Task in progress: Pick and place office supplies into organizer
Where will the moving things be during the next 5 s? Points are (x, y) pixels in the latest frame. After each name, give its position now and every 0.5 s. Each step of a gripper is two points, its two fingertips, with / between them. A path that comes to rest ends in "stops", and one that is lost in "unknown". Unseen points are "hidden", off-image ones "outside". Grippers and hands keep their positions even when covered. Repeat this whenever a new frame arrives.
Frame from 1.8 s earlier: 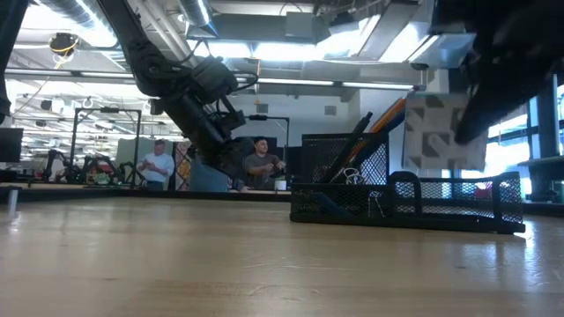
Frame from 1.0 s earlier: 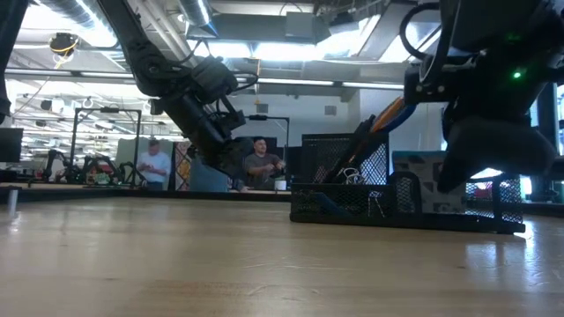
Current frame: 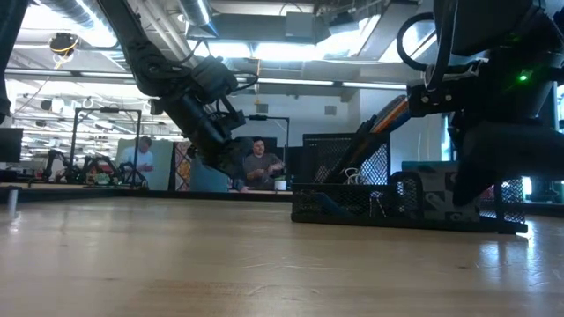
teal sticky note pad: (441, 192) (449, 194) (456, 191) (458, 188) (454, 188) (460, 193) (469, 199) (478, 202) (488, 203) stops
black mesh desk organizer with supplies: (400, 190) (414, 191) (420, 191) (420, 191) (420, 191) (420, 191) (418, 191) (420, 191) (427, 192) stops
robot's right gripper: (458, 203)/(457, 199) (467, 211)/(462, 200) (464, 201)/(458, 192) (478, 201)/(469, 192) (465, 185)/(457, 178) (468, 182)/(459, 175) (466, 172)/(456, 167) (461, 179)/(451, 175) (481, 181)/(469, 179) (492, 183)/(477, 181) (507, 166)/(491, 165)

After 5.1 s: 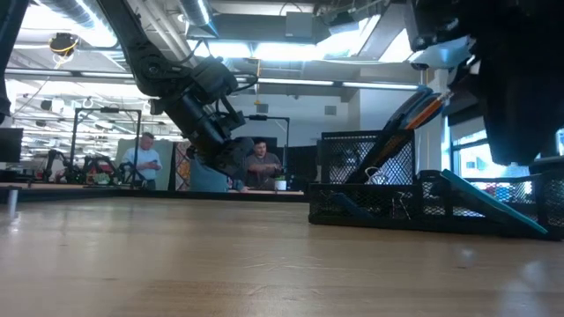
teal sticky note pad: (490, 203) (490, 203) (490, 203) (490, 203) (490, 203) (490, 203) (490, 203) (490, 203) (485, 210) (478, 220) (478, 220)
robot's right gripper: (516, 164)/(499, 165) (503, 69)/(482, 88) (501, 154)/(493, 160) (481, 165)/(483, 168) (476, 167)/(488, 169) (439, 151)/(459, 161) (462, 185)/(485, 188) (468, 194)/(491, 194) (472, 205)/(493, 203) (486, 197)/(506, 192) (507, 131)/(509, 122)

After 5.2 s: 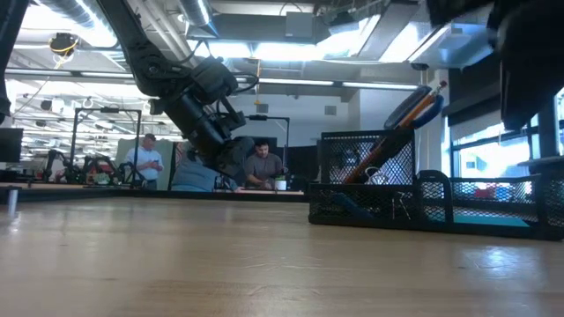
robot's left gripper: (240, 179)/(245, 180) (245, 180)/(249, 180) (250, 165)/(254, 165) (241, 105)/(244, 103) (195, 95)/(198, 92) (173, 93)/(176, 90) (163, 100)/(166, 98) (155, 101)/(157, 98) stops
robot's right gripper: (514, 128)/(512, 119) (472, 0)/(464, 11) (425, 15)/(416, 26) (426, 36)/(421, 42) (428, 63)/(425, 67) (435, 63)/(432, 67) (438, 68)/(434, 72) (435, 82)/(433, 86) (430, 89)/(429, 93) (430, 95)/(429, 100) (430, 95)/(429, 100)

